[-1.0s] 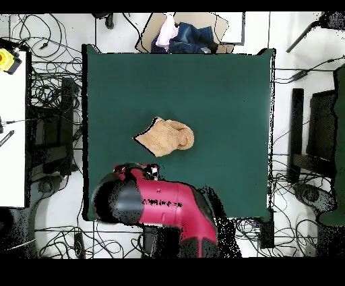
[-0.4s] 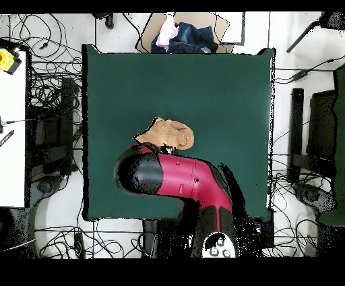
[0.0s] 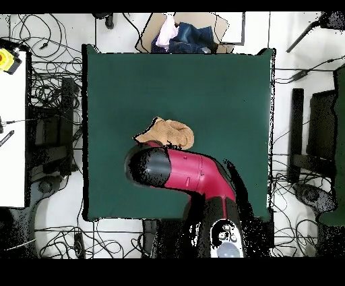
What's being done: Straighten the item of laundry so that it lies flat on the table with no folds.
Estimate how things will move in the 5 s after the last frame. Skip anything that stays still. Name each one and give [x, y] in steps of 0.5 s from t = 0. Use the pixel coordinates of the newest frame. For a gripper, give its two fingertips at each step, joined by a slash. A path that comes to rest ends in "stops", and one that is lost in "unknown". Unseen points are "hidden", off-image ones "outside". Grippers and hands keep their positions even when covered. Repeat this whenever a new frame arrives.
gripper: [153, 148]/[165, 148] [156, 143]/[167, 144] [150, 146]/[161, 147] [137, 156]/[147, 156] [135, 156]/[146, 157] [136, 143]/[147, 143] [137, 124]/[148, 125] [139, 109]/[149, 110] [139, 105]/[149, 106] stops

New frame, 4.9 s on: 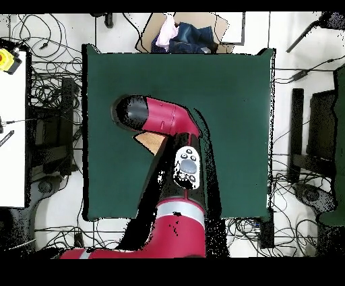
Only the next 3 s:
gripper: [138, 104]/[149, 105] [135, 111]/[145, 112] [134, 116]/[145, 117] [145, 114]/[156, 116] [149, 120]/[159, 122] [147, 125]/[157, 126] [141, 126]/[152, 127]

